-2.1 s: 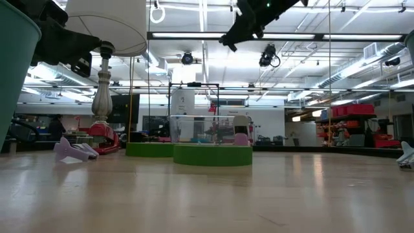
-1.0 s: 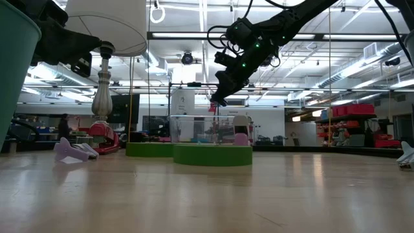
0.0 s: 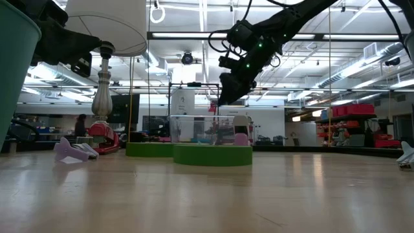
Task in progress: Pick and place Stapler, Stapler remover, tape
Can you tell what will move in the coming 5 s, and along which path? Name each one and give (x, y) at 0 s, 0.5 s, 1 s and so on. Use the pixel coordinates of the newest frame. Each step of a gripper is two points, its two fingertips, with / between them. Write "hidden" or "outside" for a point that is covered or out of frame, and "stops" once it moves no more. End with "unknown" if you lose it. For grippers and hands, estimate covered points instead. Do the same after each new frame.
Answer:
light blue staple remover: (408, 155) (408, 155) (408, 155) (408, 155) (408, 155) (408, 155) (408, 155) (408, 155) (387, 142) (365, 129) (343, 115)
robot's right gripper: (219, 107)/(228, 105) (222, 81)/(229, 82) (254, 74)/(248, 75) (310, 73)/(284, 79) (396, 98)/(347, 111) outside/(371, 136) outside/(389, 157) outside/(389, 158) (413, 162)/(400, 164) (404, 159)/(398, 160) (333, 118)/(329, 119)

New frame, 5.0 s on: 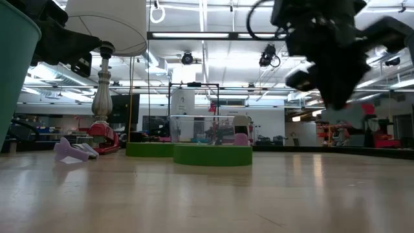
light blue staple remover: (343, 115) (268, 64) (242, 52) (231, 46) (219, 60) (208, 86) (205, 83) (204, 58) (208, 93) (212, 119) (213, 120)
robot's right gripper: (333, 118)/(329, 119) (258, 65)/(257, 66) (245, 56)/(245, 57) (231, 47)/(231, 48) (230, 56)/(231, 56) (213, 87)/(214, 87) (210, 84)/(211, 85) (210, 60)/(211, 61) (210, 86)/(211, 87) (216, 119)/(217, 119) (216, 119)/(217, 120)

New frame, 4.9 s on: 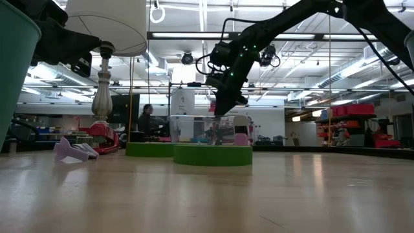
light blue staple remover: (213, 120) (212, 120) (208, 139) (206, 146) stops
robot's right gripper: (216, 119)/(217, 119) (213, 118)/(215, 119) (211, 116)/(217, 120) (209, 114)/(217, 118) (202, 81)/(208, 87) (201, 69)/(205, 76) (209, 61)/(210, 68) (218, 65)/(215, 69) (228, 72)/(223, 77) (226, 76)/(223, 79) (222, 64)/(217, 68)

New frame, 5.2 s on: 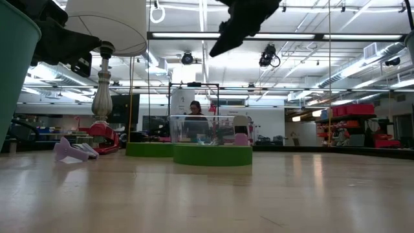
green tape roll: (213, 155) (213, 155) (213, 155) (213, 155) (213, 155) (213, 155) (214, 155) (220, 155) (228, 156) (221, 110) (219, 50)
robot's right gripper: (216, 53)/(211, 59) (202, 59)/(198, 64) (199, 89)/(197, 92) (205, 126)/(202, 126) (206, 137)/(202, 135) (212, 151)/(208, 148) (218, 160)/(213, 156) (218, 160)/(214, 157) (217, 159)/(215, 158) (209, 120)/(207, 120) (209, 64)/(208, 67)

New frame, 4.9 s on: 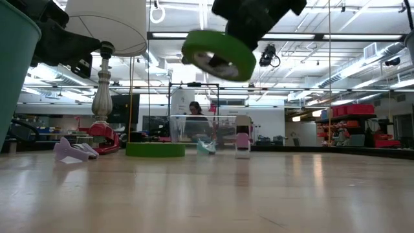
robot's right gripper: (209, 70)/(207, 72) (213, 42)/(211, 46) outside outside outside outside outside outside outside outside outside

